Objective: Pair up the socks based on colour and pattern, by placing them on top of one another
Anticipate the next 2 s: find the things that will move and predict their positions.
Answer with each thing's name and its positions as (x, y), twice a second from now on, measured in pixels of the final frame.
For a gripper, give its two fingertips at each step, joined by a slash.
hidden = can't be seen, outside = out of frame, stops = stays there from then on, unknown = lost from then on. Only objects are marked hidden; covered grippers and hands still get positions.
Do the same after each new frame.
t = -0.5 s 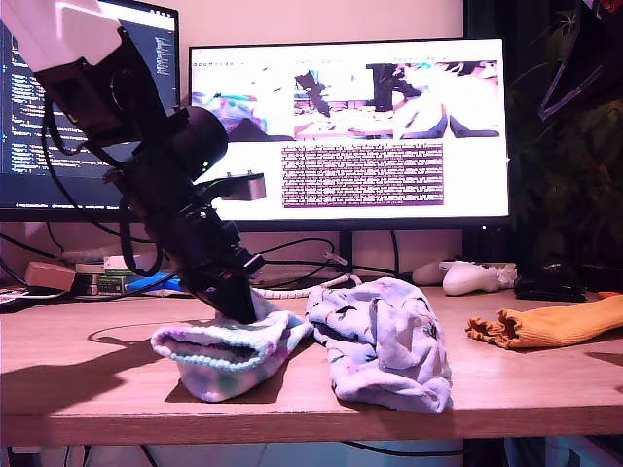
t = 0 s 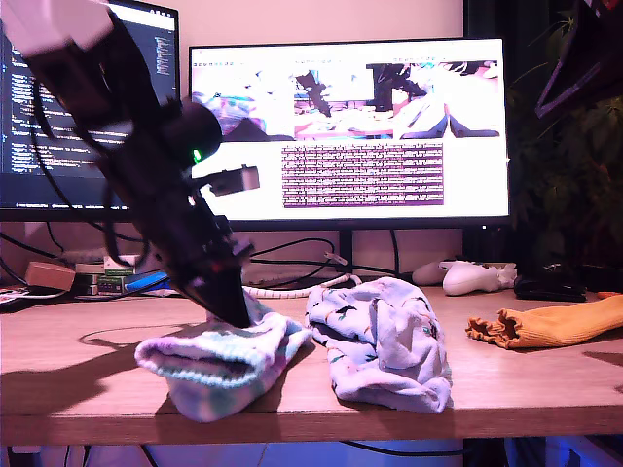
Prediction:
left gripper: (243, 329)/(249, 326) (249, 259)/(254, 255) (207, 186)/(211, 182) (116, 137)/(120, 132) outside

